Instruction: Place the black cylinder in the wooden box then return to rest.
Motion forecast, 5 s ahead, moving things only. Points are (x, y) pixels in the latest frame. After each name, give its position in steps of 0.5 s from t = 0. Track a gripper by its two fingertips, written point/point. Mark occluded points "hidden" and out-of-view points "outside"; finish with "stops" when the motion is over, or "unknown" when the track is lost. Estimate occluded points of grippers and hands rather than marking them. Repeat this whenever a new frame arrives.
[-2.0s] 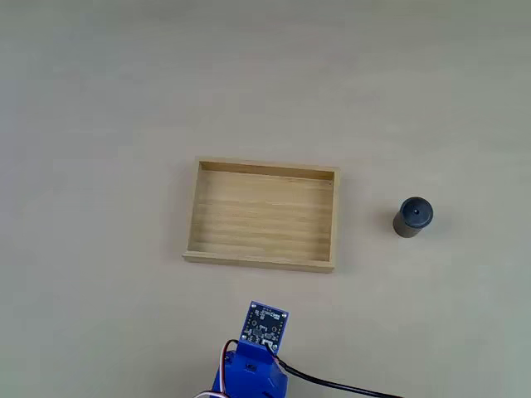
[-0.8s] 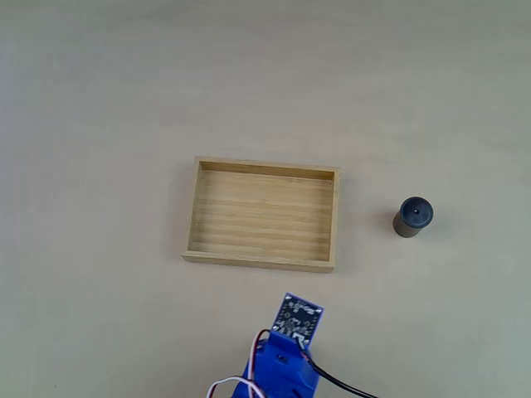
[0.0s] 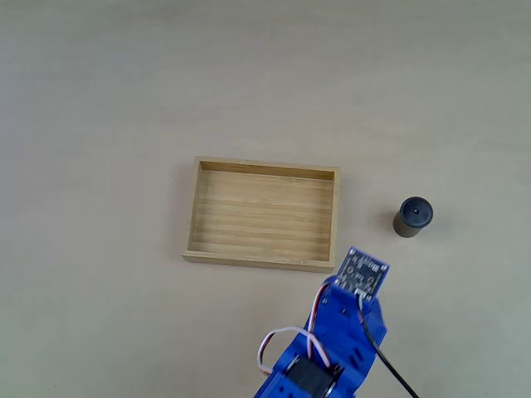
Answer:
black cylinder: (413, 217) (413, 217) hidden hidden hidden hidden hidden hidden hidden hidden (289, 194)
blue robot gripper: (355, 281)/(371, 289) (376, 235)/(405, 250) (394, 219)/(427, 238) (397, 212)/(433, 232) (398, 202)/(436, 223) (399, 196)/(438, 217) (399, 194)/(438, 214) (401, 196)/(434, 213) (401, 187)/(432, 202) (373, 154)/(407, 166) (288, 173)/(324, 179)

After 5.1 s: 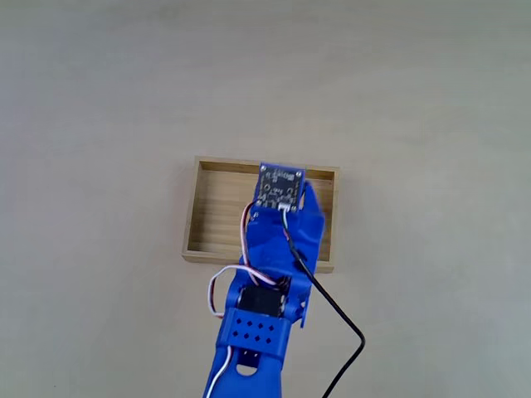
black cylinder: (289, 194) (267, 205) (268, 206) (268, 210) (268, 214) stops
blue robot gripper: (271, 177)/(308, 182) (250, 192)/(286, 194) (251, 192)/(287, 194) (253, 197)/(287, 200) (254, 201)/(287, 204) (254, 202)/(290, 206) (241, 204)/(289, 209) (238, 219)/(284, 224) (234, 234)/(278, 239) (233, 260)/(274, 265) (233, 293)/(271, 298)

